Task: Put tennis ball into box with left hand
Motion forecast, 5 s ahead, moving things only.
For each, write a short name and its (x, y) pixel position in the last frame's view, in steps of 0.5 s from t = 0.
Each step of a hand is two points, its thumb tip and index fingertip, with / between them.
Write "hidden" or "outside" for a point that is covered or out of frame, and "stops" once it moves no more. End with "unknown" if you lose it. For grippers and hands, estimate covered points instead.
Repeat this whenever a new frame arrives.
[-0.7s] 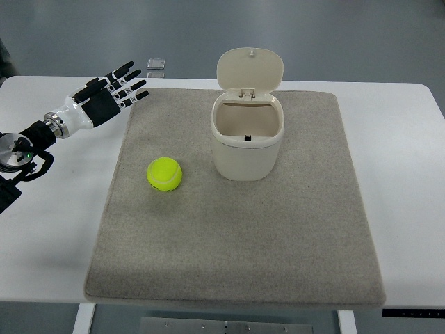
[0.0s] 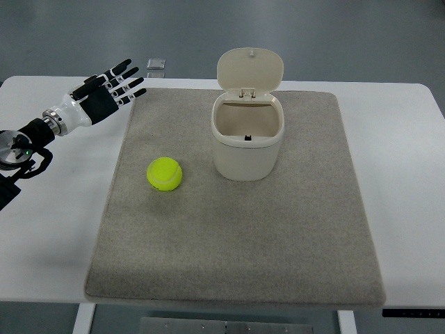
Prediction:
yellow tennis ball: (164, 174) (164, 174) (164, 174) (164, 174) (164, 174) (166, 174) (170, 173) (174, 174) (174, 174) (171, 153) (178, 114)
black and white robot hand: (104, 79)/(130, 61) (88, 81)/(113, 53) (95, 101)/(116, 59) (121, 145)/(143, 89) (129, 182)/(165, 130) (139, 196)/(181, 157) (150, 190)/(188, 162) (160, 187)/(193, 166) (161, 188)/(193, 167) (158, 167)/(191, 145) (163, 130)/(199, 105)

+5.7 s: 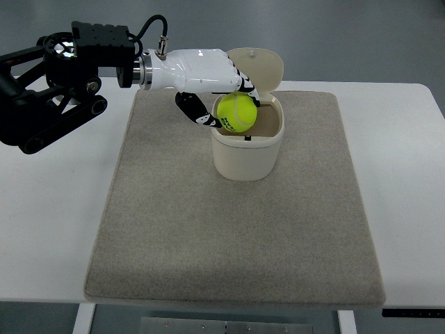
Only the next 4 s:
yellow tennis ball: (236, 112) (253, 136) (255, 142) (255, 144) (256, 143) (258, 141) stops
black and white robot hand: (221, 127)/(259, 106) (228, 131)/(279, 99) (203, 113)/(239, 65) (170, 88)/(183, 23) (150, 81)/(161, 21) (138, 84)/(158, 43) (123, 82)/(151, 56) (118, 82)/(146, 58) (116, 83)/(145, 60)

